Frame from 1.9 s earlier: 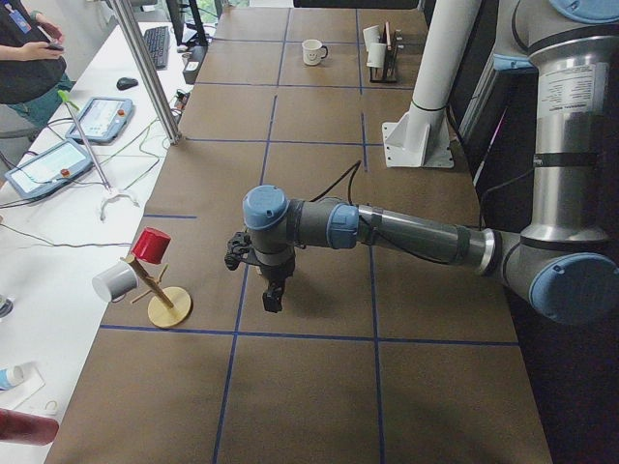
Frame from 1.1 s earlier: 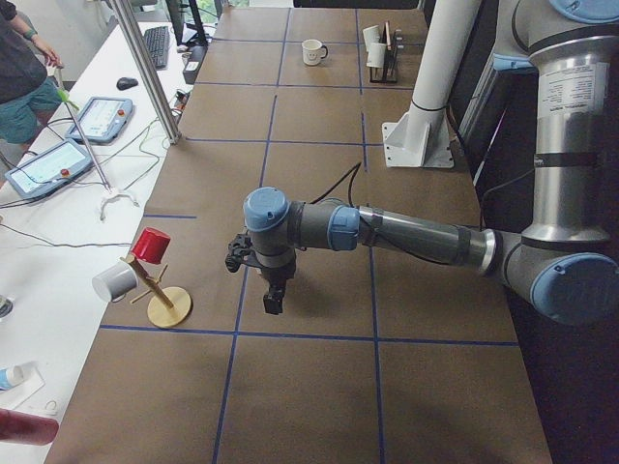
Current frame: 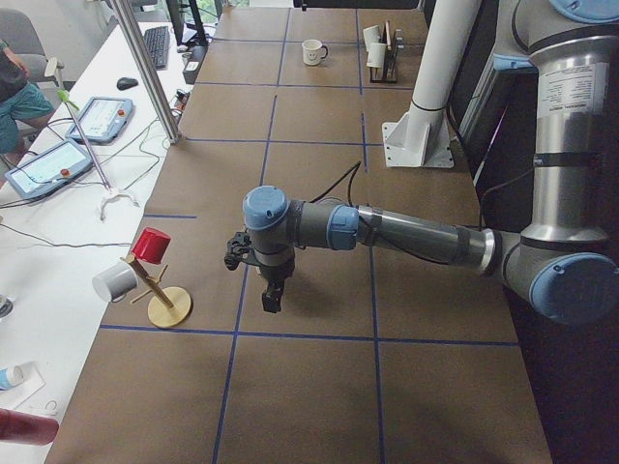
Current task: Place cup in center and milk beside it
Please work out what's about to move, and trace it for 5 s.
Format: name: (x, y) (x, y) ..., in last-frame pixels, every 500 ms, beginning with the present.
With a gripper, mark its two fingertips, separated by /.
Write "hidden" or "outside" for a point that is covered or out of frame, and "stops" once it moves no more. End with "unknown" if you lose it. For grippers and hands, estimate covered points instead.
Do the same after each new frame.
white mug with black handle: (313, 52) (313, 52) (313, 52) (313, 52) (313, 52) (313, 52) (309, 57) (300, 66) (295, 81) (293, 100) (291, 119)
robot's right gripper: (305, 14)/(303, 7) (301, 31)/(299, 24) (307, 44)/(305, 36) (313, 51)/(310, 43) (313, 53)/(311, 46) (312, 51)/(312, 51) (309, 50)/(309, 49) (296, 55)/(296, 55) (291, 86)/(291, 85) (288, 108)/(289, 107) (290, 113)/(290, 113)

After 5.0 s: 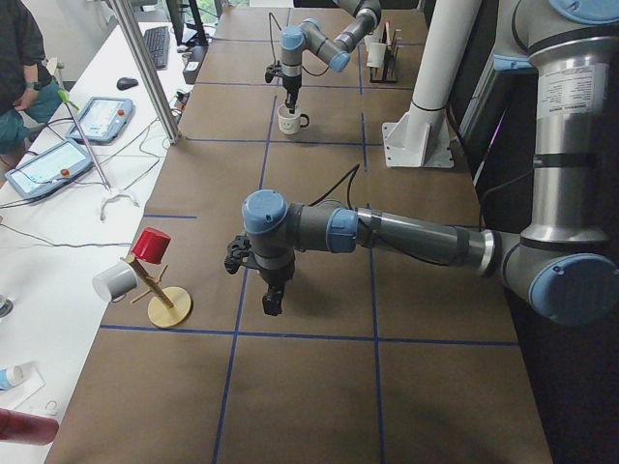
robot's left gripper: (278, 312)/(288, 280) (278, 312)/(288, 280) (278, 312)/(288, 280) (278, 312)/(288, 281) (278, 312)/(289, 280) (275, 307)/(286, 277) (263, 300)/(277, 271) (250, 289)/(267, 261) (242, 272)/(260, 245) (233, 234)/(246, 208) (239, 231)/(247, 206)
robot's right gripper: (290, 113)/(290, 113) (288, 115)/(289, 115) (286, 118)/(286, 118) (286, 120)/(287, 118) (281, 120)/(287, 109) (277, 91)/(281, 78) (268, 55)/(269, 44) (274, 24)/(271, 15) (293, 9)/(289, 1) stops

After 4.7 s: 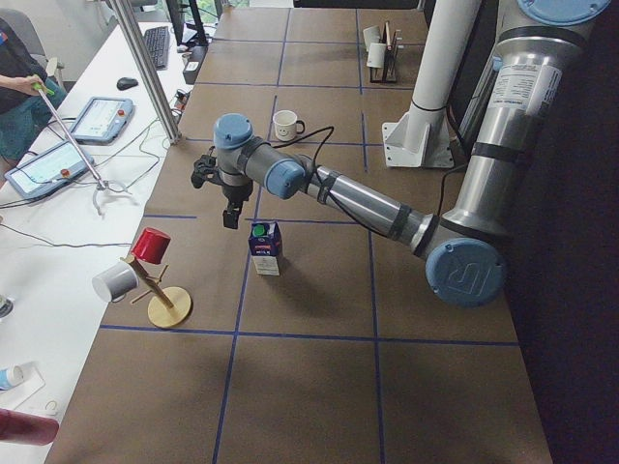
blue and white milk carton: (266, 248) (266, 248) (266, 248) (266, 248) (266, 248) (266, 246) (270, 210) (274, 173) (275, 144) (277, 132) (281, 132)
robot's left gripper: (235, 228)/(245, 203) (243, 237)/(251, 212) (251, 246)/(258, 221) (258, 248)/(265, 223) (261, 250)/(267, 230) (263, 243)/(267, 232) (262, 201)/(266, 192) (267, 163)/(269, 154) (272, 135)/(273, 127) (276, 123)/(276, 116) (280, 125)/(281, 118)

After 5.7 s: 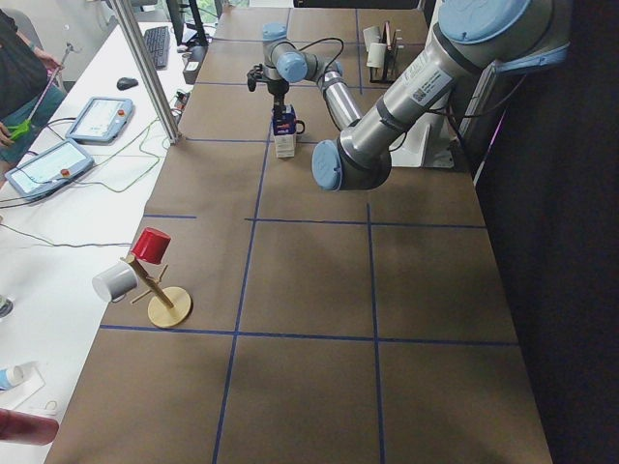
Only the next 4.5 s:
robot's left gripper: (280, 126)/(282, 111) (274, 123)/(278, 107) (257, 171)/(268, 153) (252, 229)/(263, 204) (263, 277)/(275, 249) (276, 306)/(287, 275) (277, 314)/(287, 283) stops

